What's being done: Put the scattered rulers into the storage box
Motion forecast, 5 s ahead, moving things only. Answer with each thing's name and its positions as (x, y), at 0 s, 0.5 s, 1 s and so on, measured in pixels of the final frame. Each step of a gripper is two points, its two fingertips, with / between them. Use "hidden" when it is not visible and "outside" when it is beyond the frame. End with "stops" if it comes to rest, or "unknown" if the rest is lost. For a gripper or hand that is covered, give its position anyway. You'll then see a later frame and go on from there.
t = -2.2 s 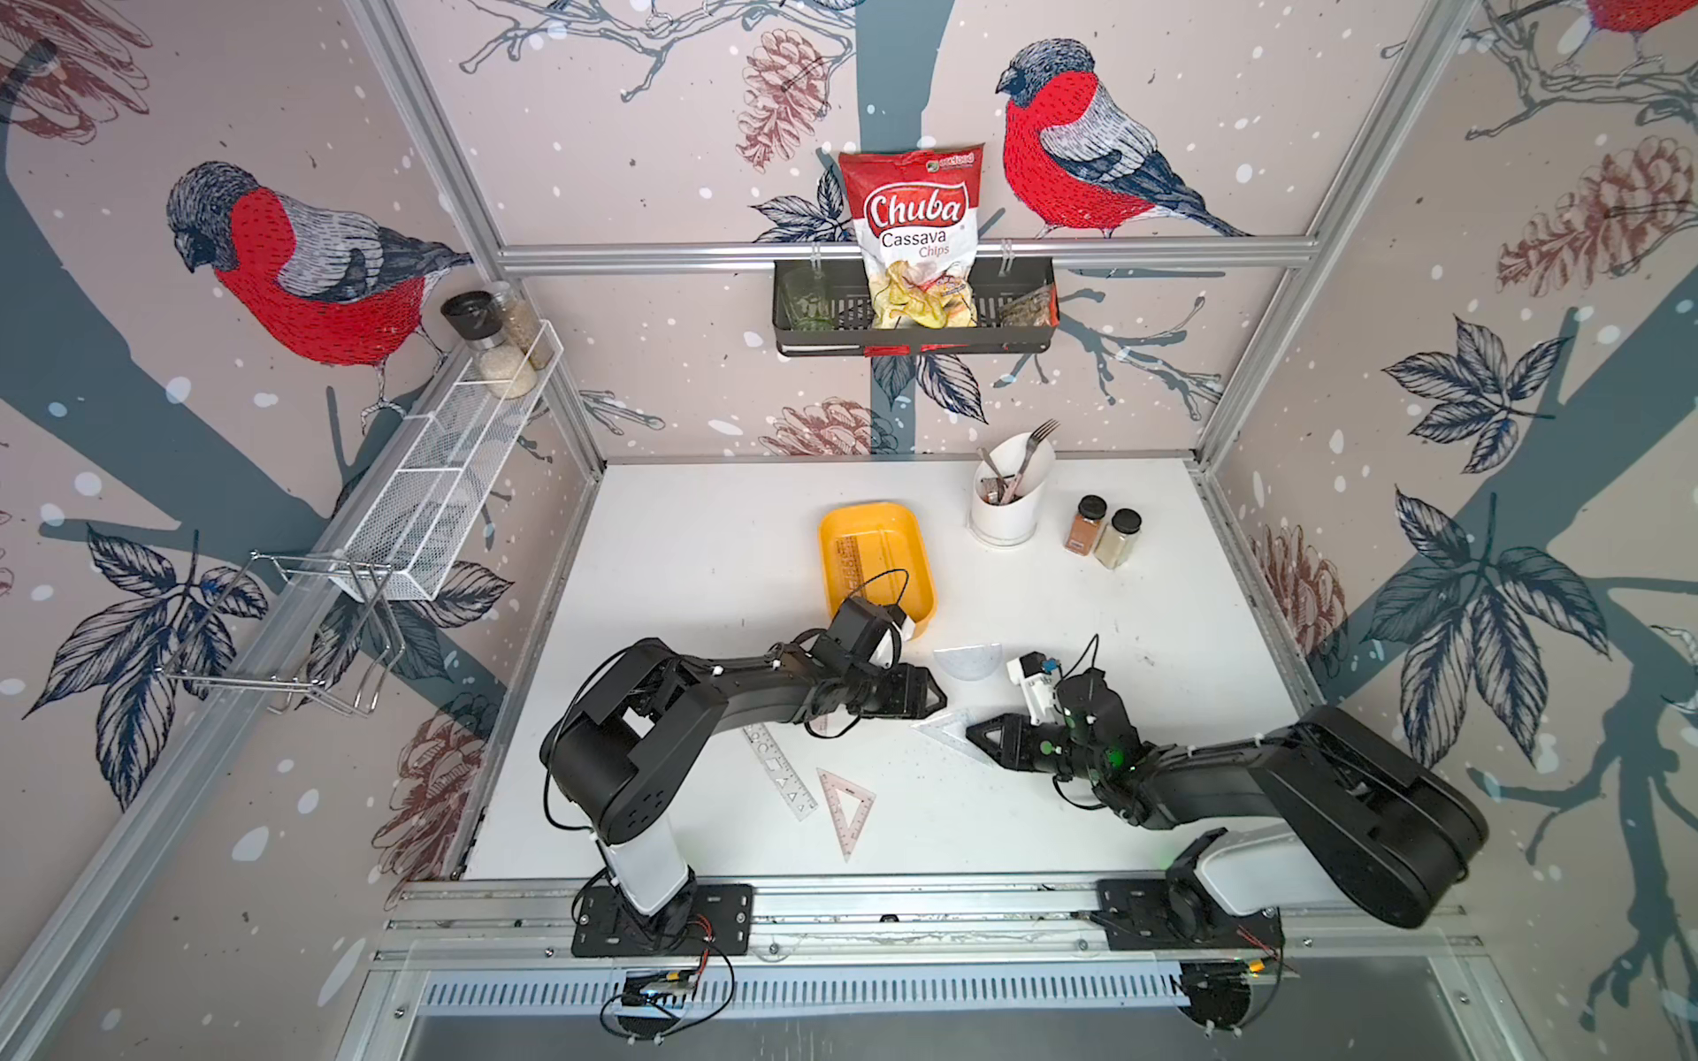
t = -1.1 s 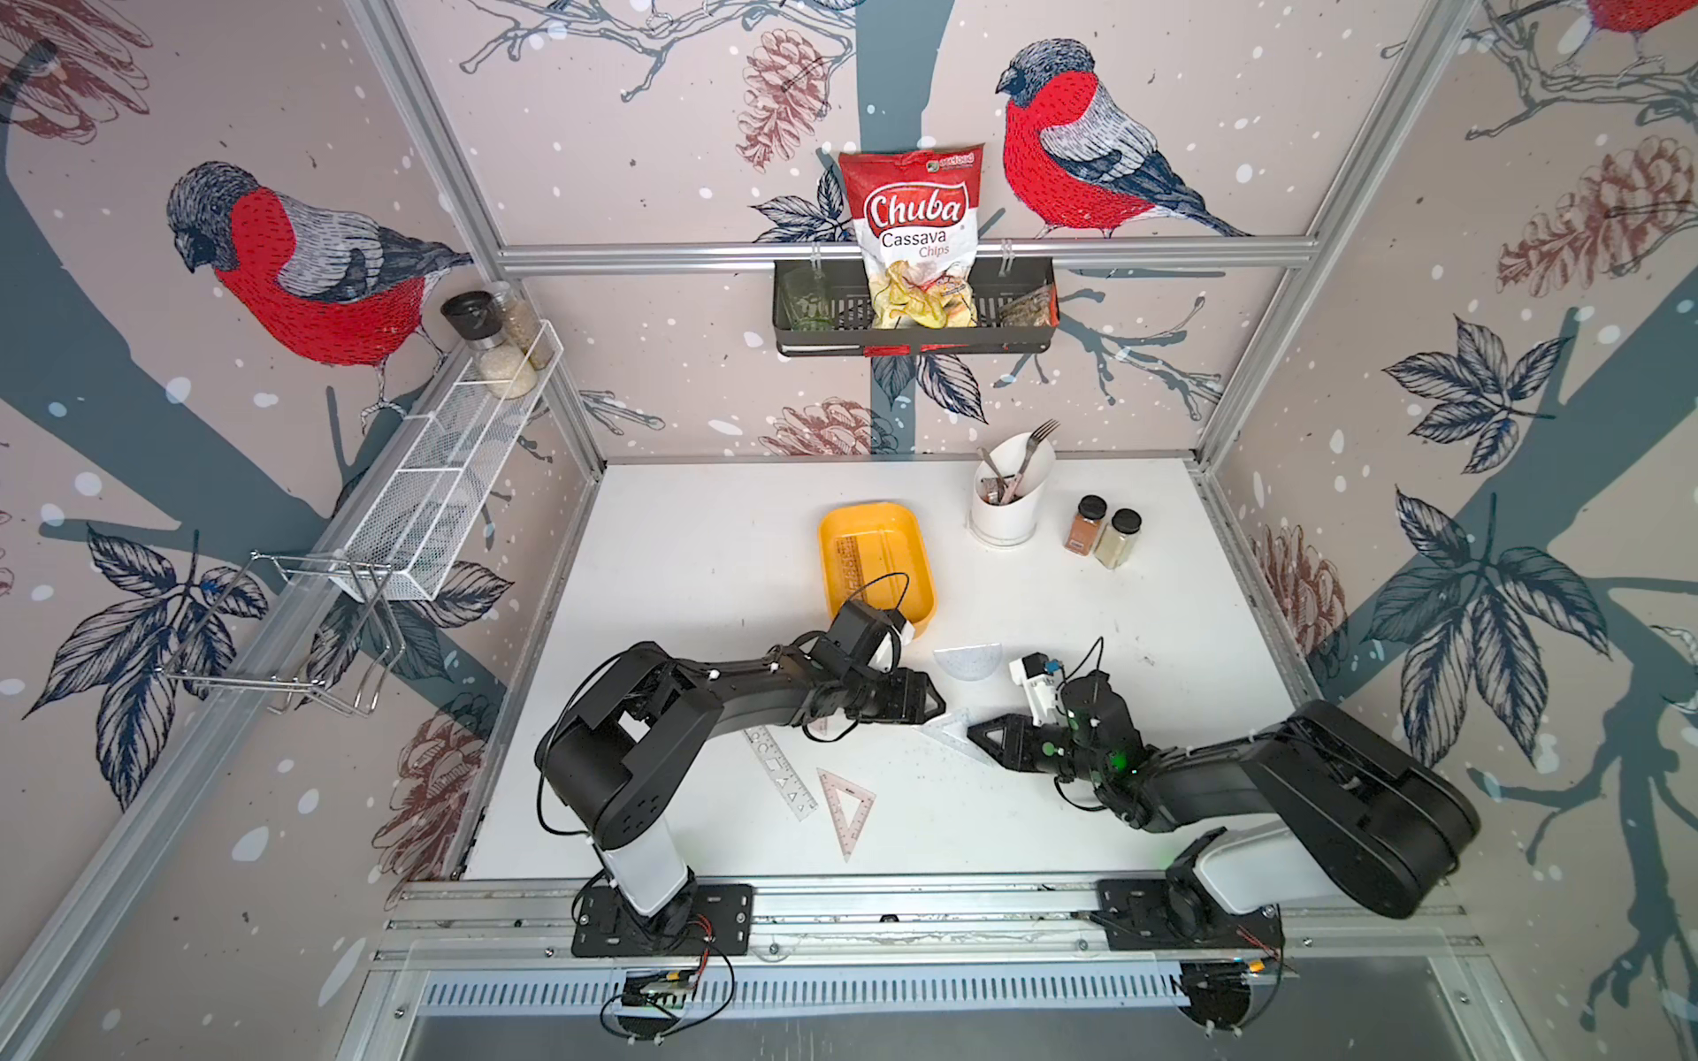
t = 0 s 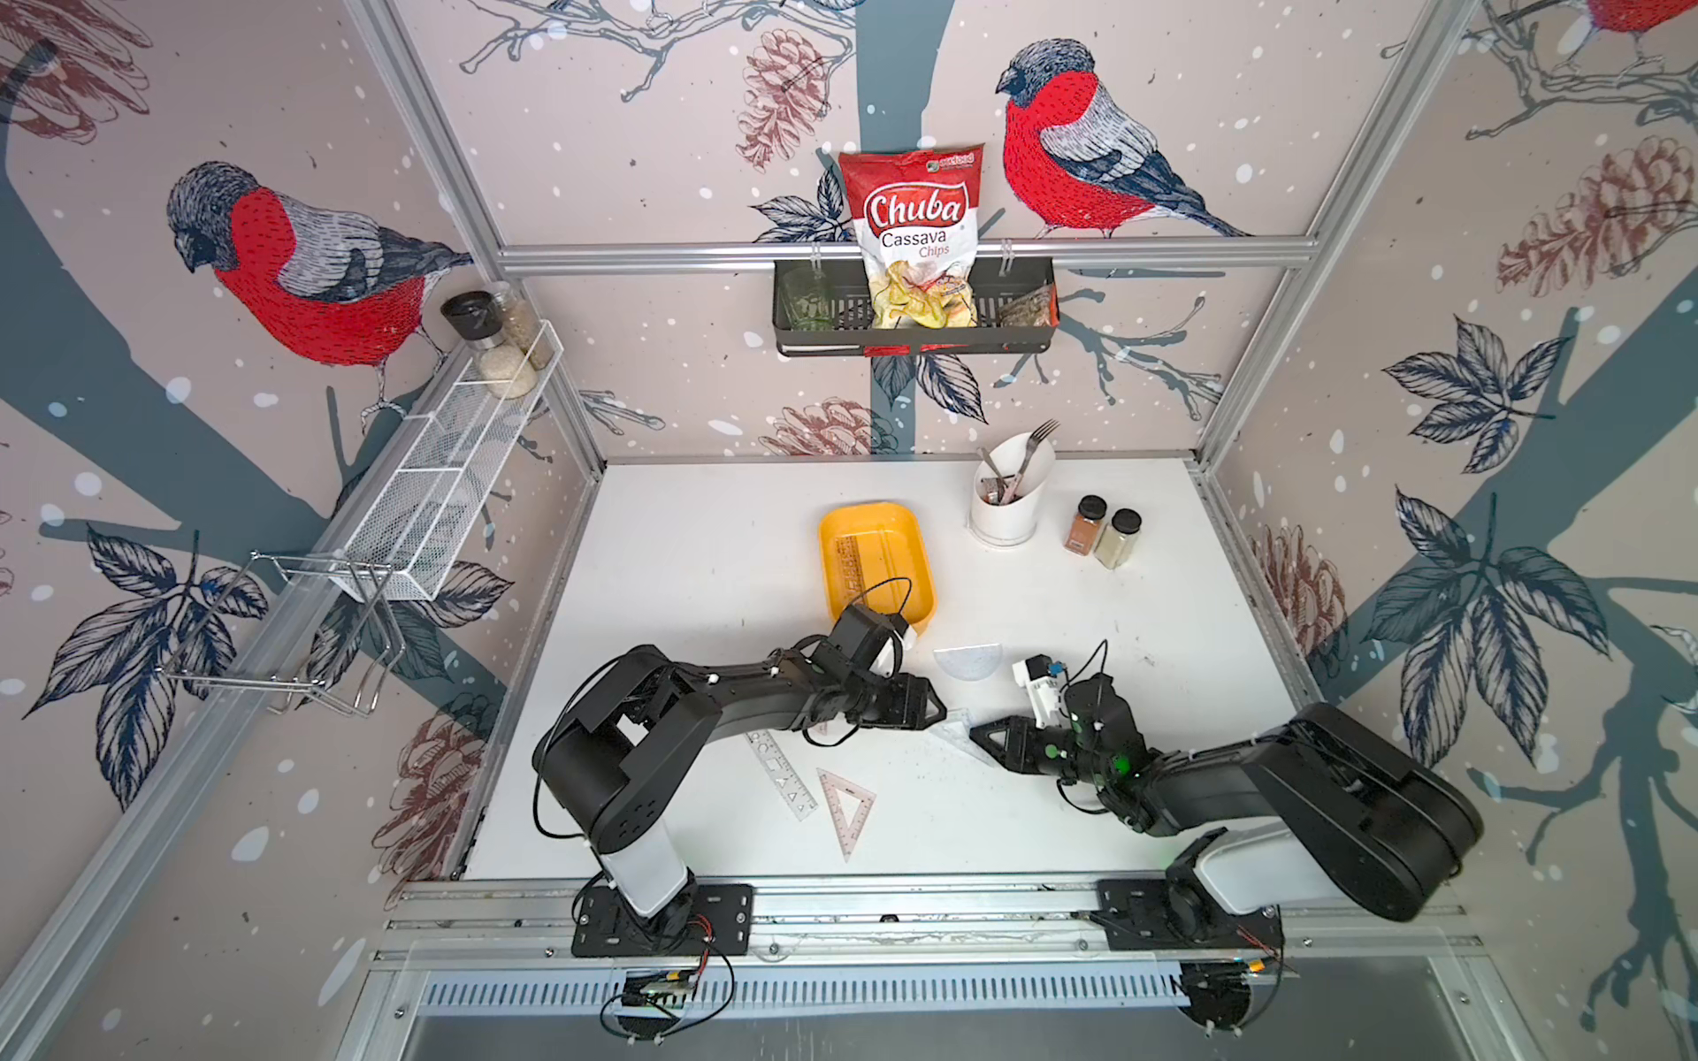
brownish straight ruler: (852, 576) (852, 576) (852, 576) (852, 576) (852, 576) (852, 576) (854, 584) (855, 584) (864, 584) (869, 581) (888, 552)
clear triangle ruler: (958, 729) (960, 737) (962, 739) (963, 691) (955, 672) (943, 666) (885, 555) (874, 558) (885, 565) (890, 572) (905, 555)
robot's left gripper: (906, 716)/(942, 716) (918, 731)/(945, 731) (936, 741)/(936, 740) (932, 675)/(934, 675) (926, 669)/(927, 668) (917, 661)/(924, 659) (825, 561)/(860, 558) (803, 571)/(837, 566) (806, 575)/(840, 570) (809, 573)/(843, 569) (845, 630)/(880, 627)
robot's right gripper: (972, 735)/(980, 736) (969, 735)/(977, 736) (968, 735)/(976, 736) (981, 702)/(993, 699) (968, 692)/(973, 689) (965, 679)/(965, 679) (894, 561)/(896, 561) (872, 556)/(874, 556) (871, 553)/(886, 557) (893, 542)/(915, 547) (954, 620)/(965, 620)

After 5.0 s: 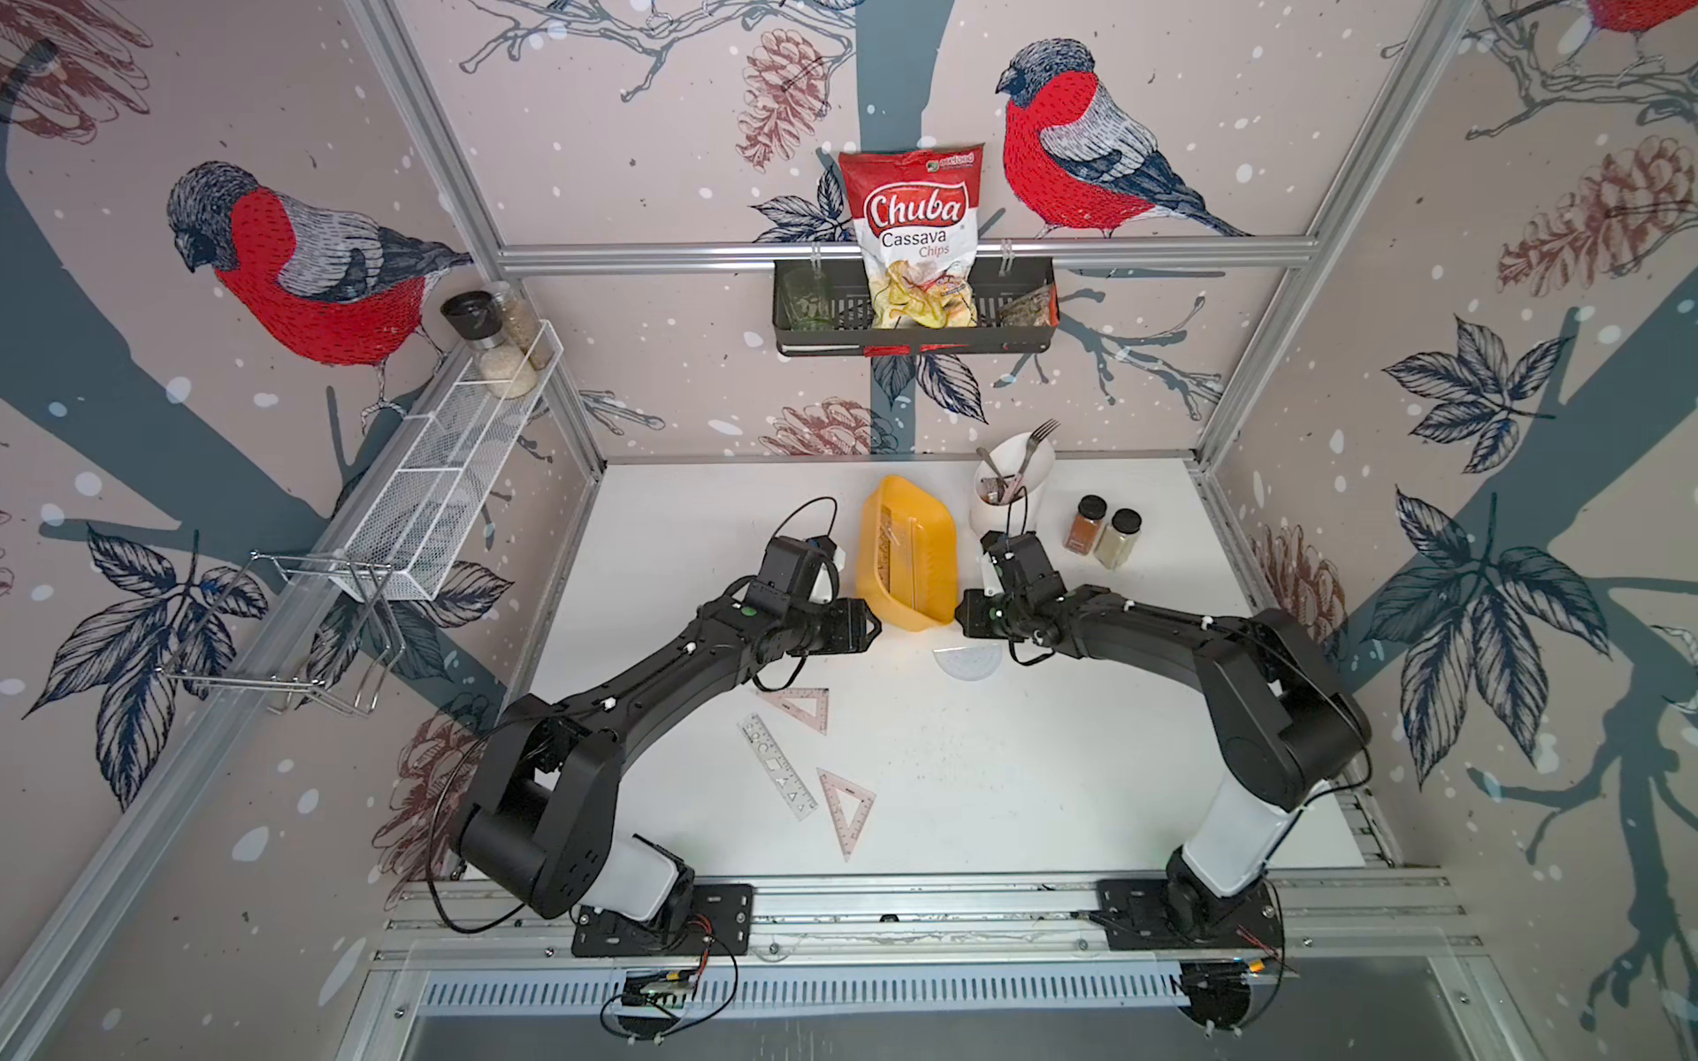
yellow storage box: (907, 554) (905, 549) (899, 542) (893, 538) (885, 537) stops
robot's left gripper: (845, 629)/(880, 626) (843, 621)/(878, 617) (831, 557)/(865, 547) (834, 581)/(862, 572) (840, 588)/(871, 581) (856, 636)/(888, 631) (858, 652)/(889, 647) (880, 664)/(913, 661) (905, 685)/(938, 681) stops
robot's right gripper: (955, 614)/(966, 615) (952, 589)/(971, 590) (923, 548)/(954, 558) (898, 527)/(925, 534) (941, 570)/(965, 572) (945, 630)/(953, 629) (938, 652)/(946, 650) (947, 671)/(964, 669) (979, 641)/(1005, 644) (965, 642)/(990, 642) (949, 677)/(972, 676)

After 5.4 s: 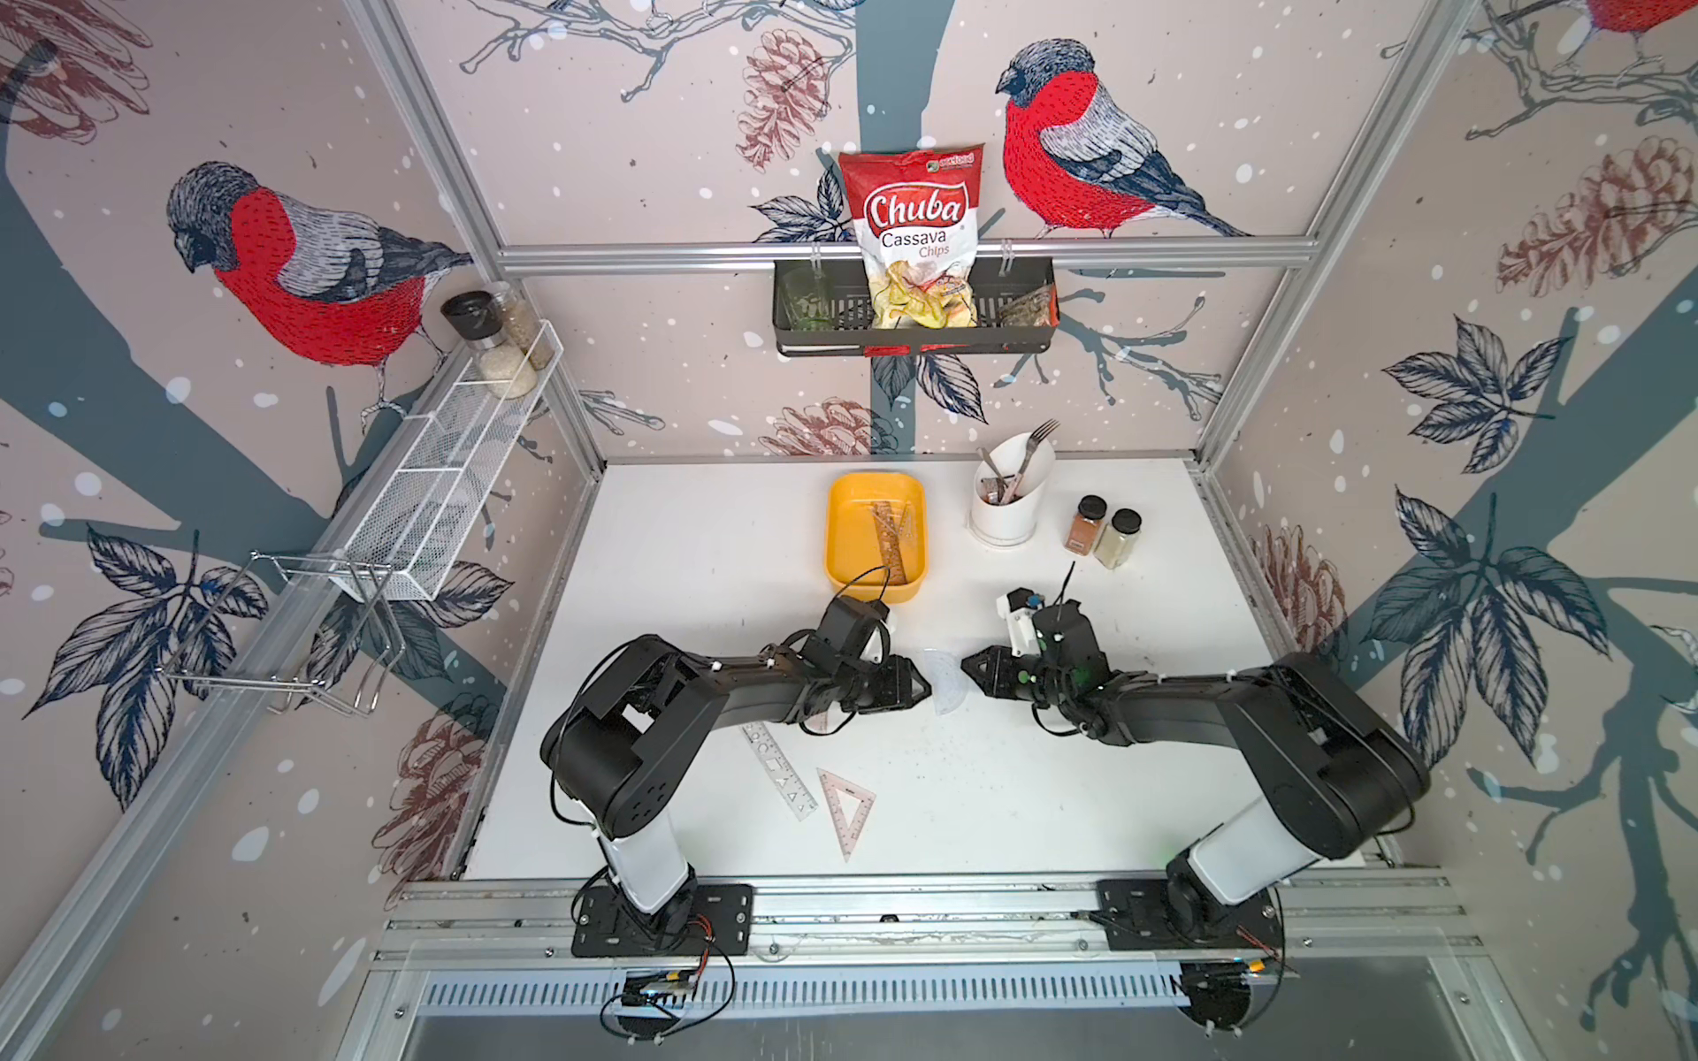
robot's left gripper: (905, 694)/(930, 690) (910, 686)/(936, 681) (917, 679)/(946, 674) stops

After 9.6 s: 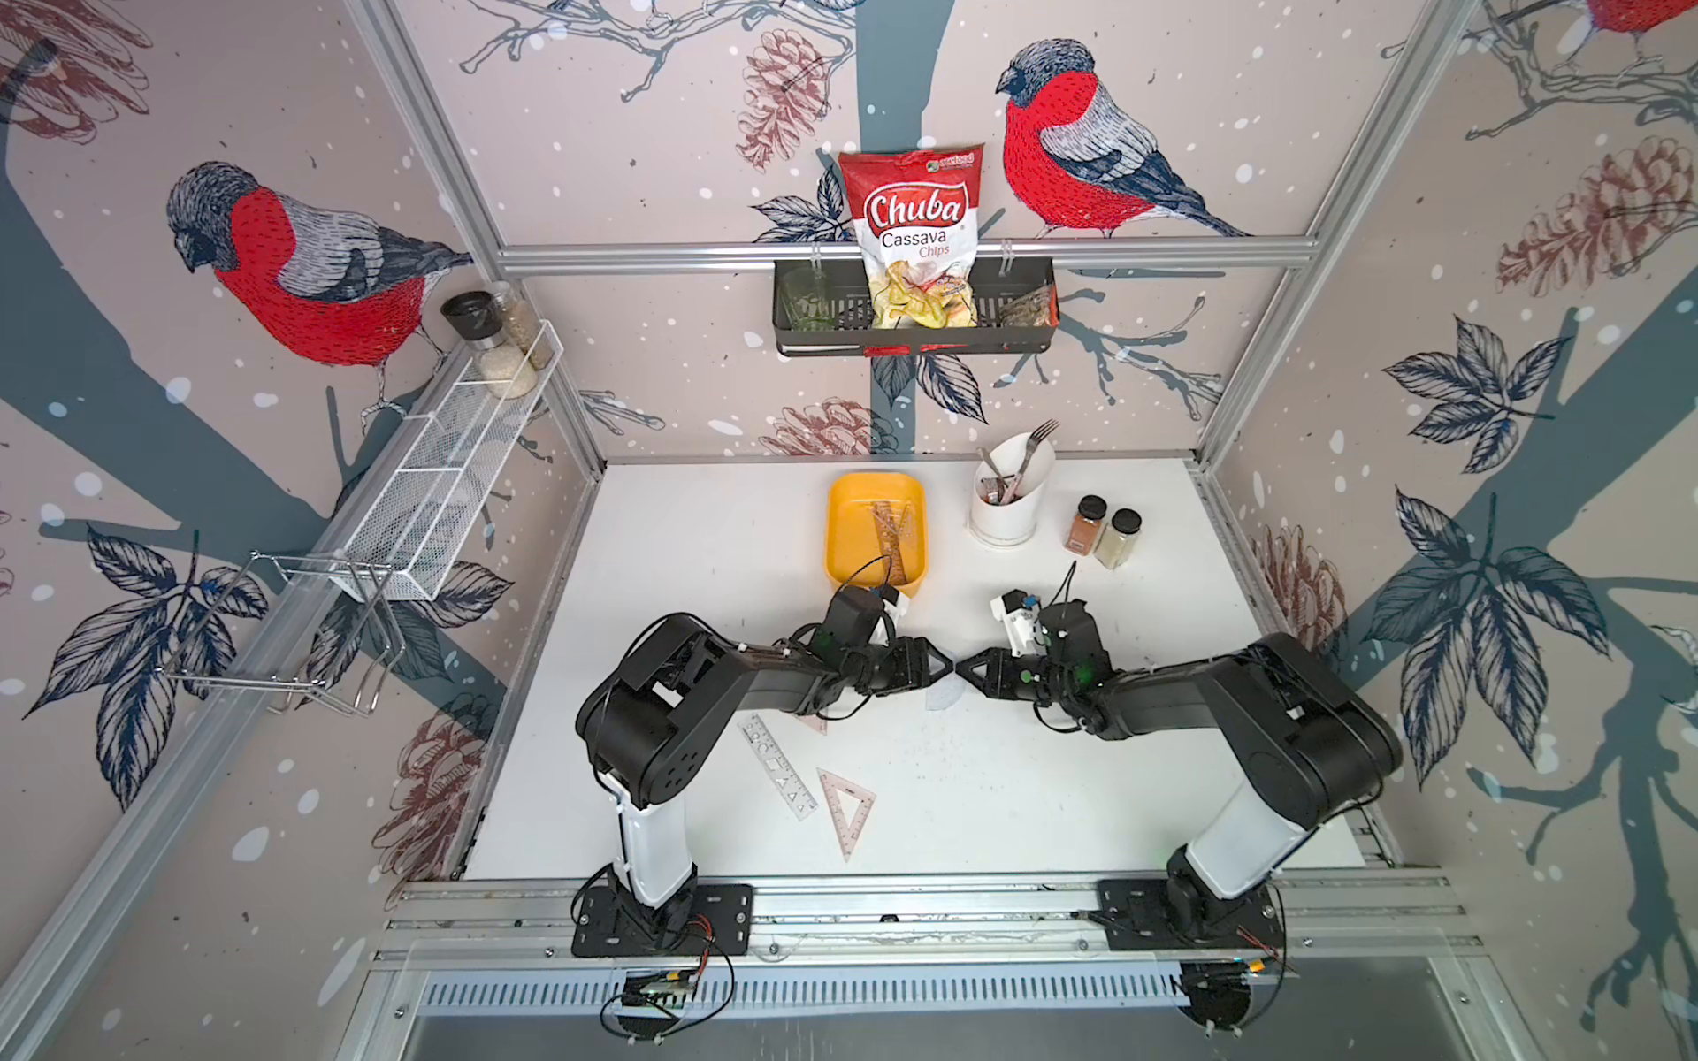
clear protractor: (945, 682) (942, 681) (940, 679) (926, 642) (905, 584) (894, 555) stops
pink triangle ruler: (846, 809) (846, 809) (846, 809) (846, 809) (846, 809) (846, 809) (846, 809) (846, 809) (846, 809) (877, 768) (903, 734)
robot's left gripper: (919, 677)/(948, 669) (920, 678)/(950, 671) (923, 676)/(953, 669) (936, 681)/(939, 680) (901, 559)/(903, 559) (899, 545)/(901, 544) (889, 564)/(905, 559) (846, 573)/(875, 568) (792, 674)/(823, 665) (795, 676)/(825, 667) (828, 690)/(858, 682)
robot's right gripper: (957, 669)/(963, 669) (958, 678)/(964, 679) (959, 679)/(964, 680) (959, 676)/(965, 677) (965, 622)/(972, 622) (967, 609)/(974, 610) (967, 611)/(974, 612) (927, 647)/(937, 644) (848, 787)/(877, 757) (858, 771)/(881, 749) (911, 722)/(944, 710)

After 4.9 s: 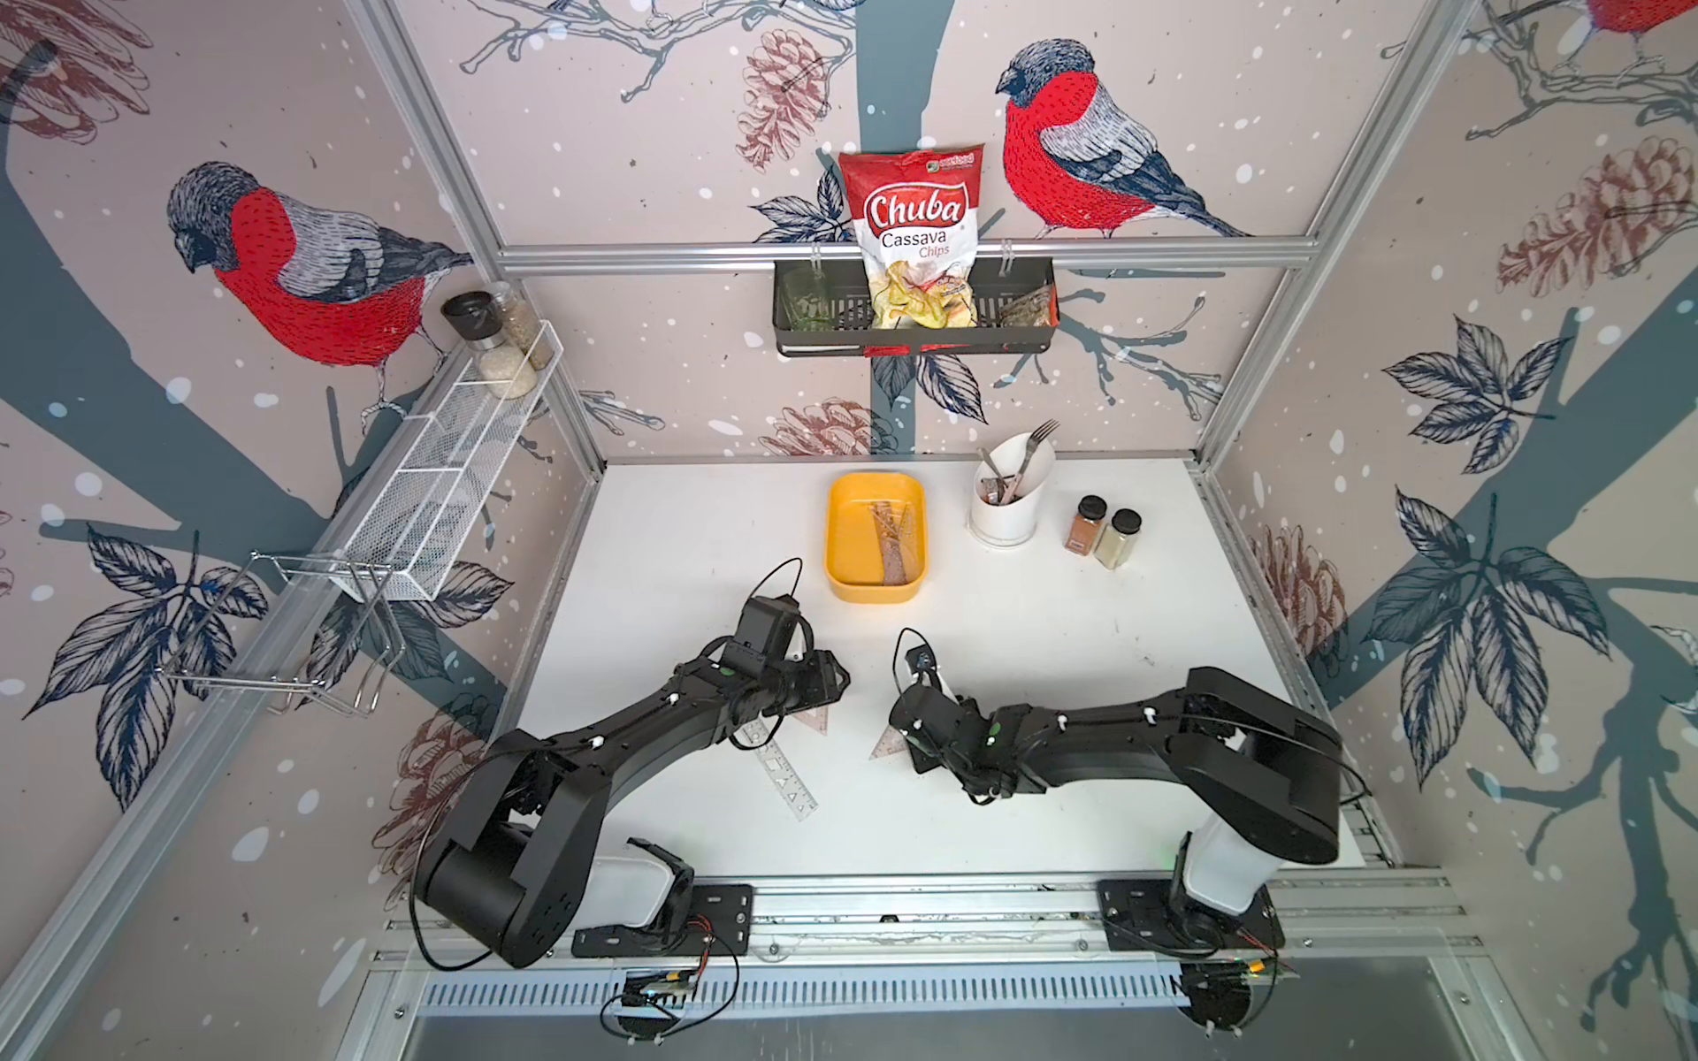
pink triangle ruler: (902, 735) (905, 729) (905, 729) (905, 729) (905, 729) (905, 731) (905, 732) (903, 691) (892, 568) (893, 541) (897, 546)
robot's left gripper: (820, 687)/(849, 679) (849, 718)/(876, 713) (858, 733)/(884, 729) (865, 733)/(891, 729) (871, 734)/(896, 730) (881, 736)/(905, 732) (896, 736)/(912, 733) (901, 727)/(904, 726) (887, 540)/(889, 539) (896, 515)/(898, 515) (897, 527)/(899, 527)
robot's right gripper: (910, 723)/(936, 712) (938, 710)/(947, 710) (922, 715)/(927, 714) (918, 720)/(922, 720) (921, 722)/(924, 721) (921, 722)/(924, 722) (922, 724)/(926, 723) (937, 717)/(941, 716) (954, 640)/(958, 639) stops

